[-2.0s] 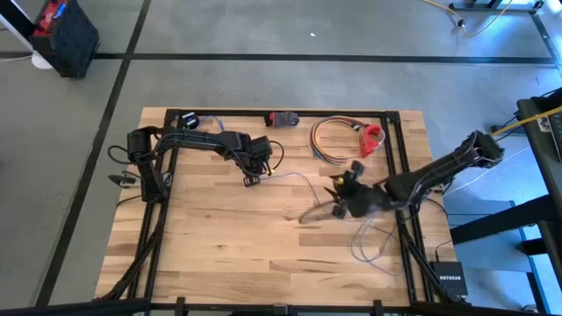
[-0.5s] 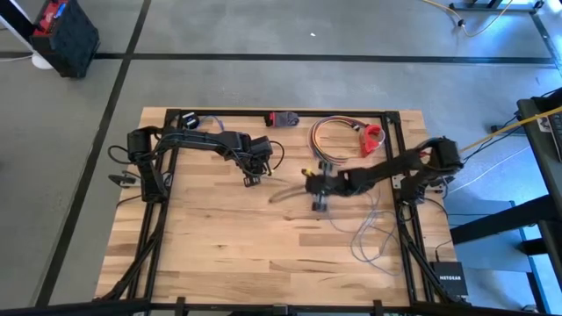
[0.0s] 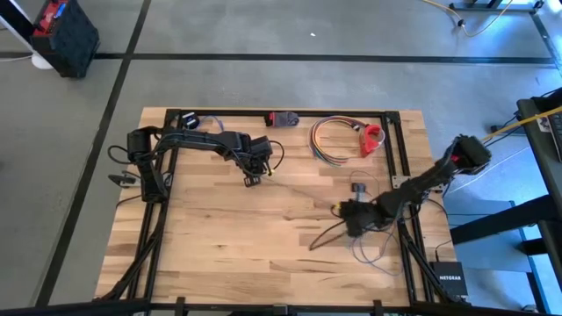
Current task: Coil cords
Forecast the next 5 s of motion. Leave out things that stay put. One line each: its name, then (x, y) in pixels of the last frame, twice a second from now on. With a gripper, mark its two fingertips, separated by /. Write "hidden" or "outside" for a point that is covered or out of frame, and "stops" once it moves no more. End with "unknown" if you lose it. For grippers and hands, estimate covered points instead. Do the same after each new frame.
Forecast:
robot's right gripper: (341, 209)/(341, 208) (366, 206)/(367, 205) (341, 210)/(344, 199) (329, 210)/(331, 198) (300, 206)/(301, 194) (286, 206)/(287, 195) (284, 198)/(284, 197) (301, 213)/(301, 212) (342, 215)/(342, 215) (364, 204)/(365, 203) (351, 207)/(354, 199)

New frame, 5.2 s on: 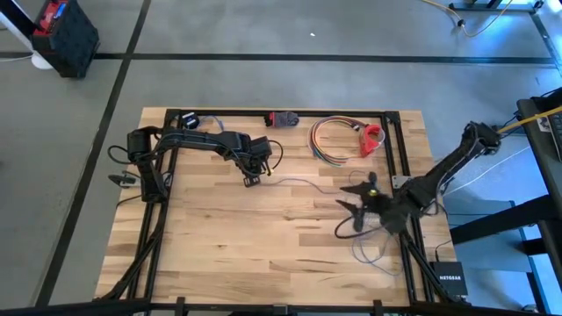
robot's right gripper: (338, 200)/(342, 189) (298, 197)/(299, 186) (270, 190)/(271, 180) (267, 186)/(268, 182) (279, 194)/(279, 193) (316, 209)/(316, 208) (344, 200)/(344, 200) (359, 195)/(359, 195) (369, 193)/(369, 192) (366, 204)/(369, 200) (343, 210)/(347, 200)

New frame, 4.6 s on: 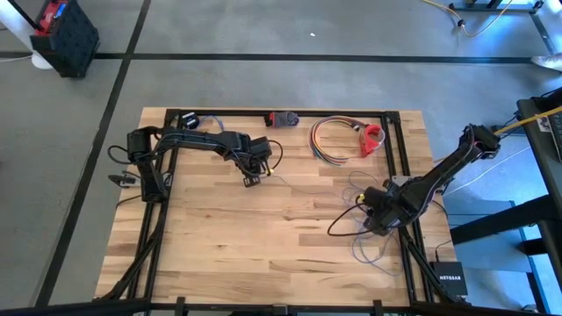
robot's right gripper: (366, 209)/(370, 203) (335, 206)/(338, 195) (304, 191)/(307, 181) (296, 190)/(300, 180) (281, 187)/(284, 179) (277, 182)/(280, 177) (279, 183)/(280, 180) (278, 186)/(281, 180) (278, 186)/(279, 186) (297, 204)/(297, 204) (301, 210)/(301, 208)

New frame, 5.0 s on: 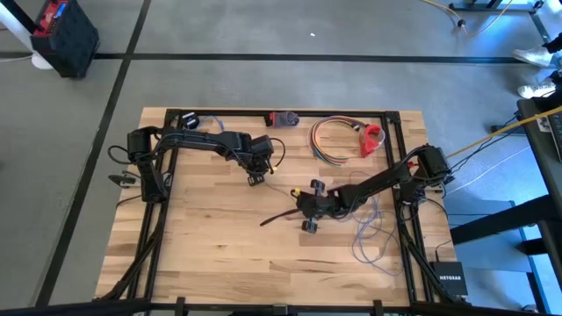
robot's left gripper: (257, 165)/(257, 165) (253, 166)/(253, 166) (258, 159)/(258, 160) (264, 158)/(264, 158) (251, 160)/(251, 160) (234, 163)/(234, 163) (223, 168)/(223, 168) (219, 169)/(219, 169) (217, 163)/(217, 163) stops
robot's right gripper: (301, 210)/(301, 208) (301, 209)/(302, 202) (305, 200)/(306, 193) (322, 183)/(322, 181) (339, 167)/(339, 165) (348, 162)/(349, 160) (354, 165)/(354, 163) (349, 166)/(350, 164) stops

